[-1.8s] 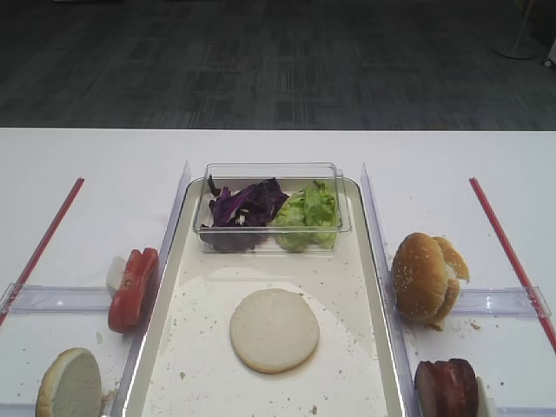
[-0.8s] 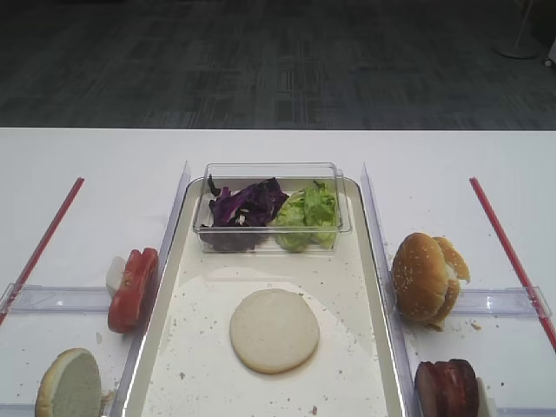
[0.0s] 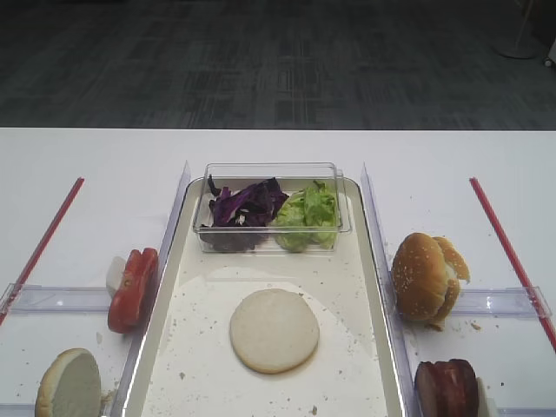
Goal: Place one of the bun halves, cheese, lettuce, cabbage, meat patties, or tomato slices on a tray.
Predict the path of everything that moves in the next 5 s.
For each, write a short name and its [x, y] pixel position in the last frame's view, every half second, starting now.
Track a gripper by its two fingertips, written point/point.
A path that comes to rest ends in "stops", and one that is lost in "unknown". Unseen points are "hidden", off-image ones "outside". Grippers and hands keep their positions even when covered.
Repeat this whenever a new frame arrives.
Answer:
green lettuce leaf: [317, 208] [317, 208] [317, 208] [317, 208] [317, 208] [317, 208] [316, 209] [315, 210] [309, 199] [301, 185] [294, 170]
robot's right gripper: outside [517, 233]/outside [467, 187]/[520, 193] [441, 191]/[493, 193] [309, 186]/[357, 181] [284, 200]/[324, 192] [297, 197]/[322, 191] [301, 215]/[321, 210] [311, 213]/[315, 212] [300, 166]/[303, 166] [293, 153]/[296, 152]

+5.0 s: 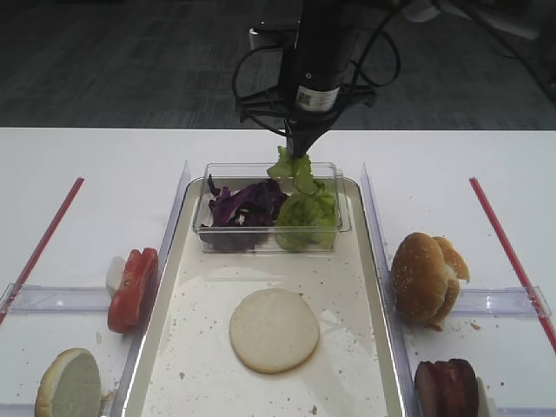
green lettuce leaf: [294, 170] [340, 223] [352, 263] [330, 288] [283, 309] [279, 314] [271, 317] [265, 319] stops
robot's right gripper: [293, 153]/[296, 152] [330, 190]/[333, 189] [350, 265]/[354, 264] [323, 275]/[327, 274] [275, 299]/[279, 296] [269, 297]/[273, 295] [256, 281]/[260, 279] [236, 299]/[288, 270] [234, 300]/[292, 267] [297, 249]/[352, 227] [457, 187]/[516, 185]

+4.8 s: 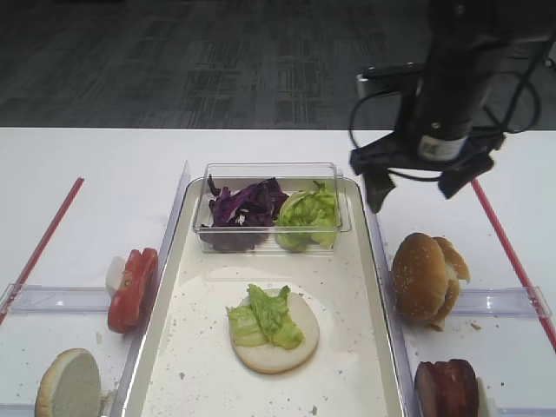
robot's right gripper: [379, 207]/[434, 196] [486, 184]/[545, 187] [498, 224]/outside outside outside outside outside outside stops

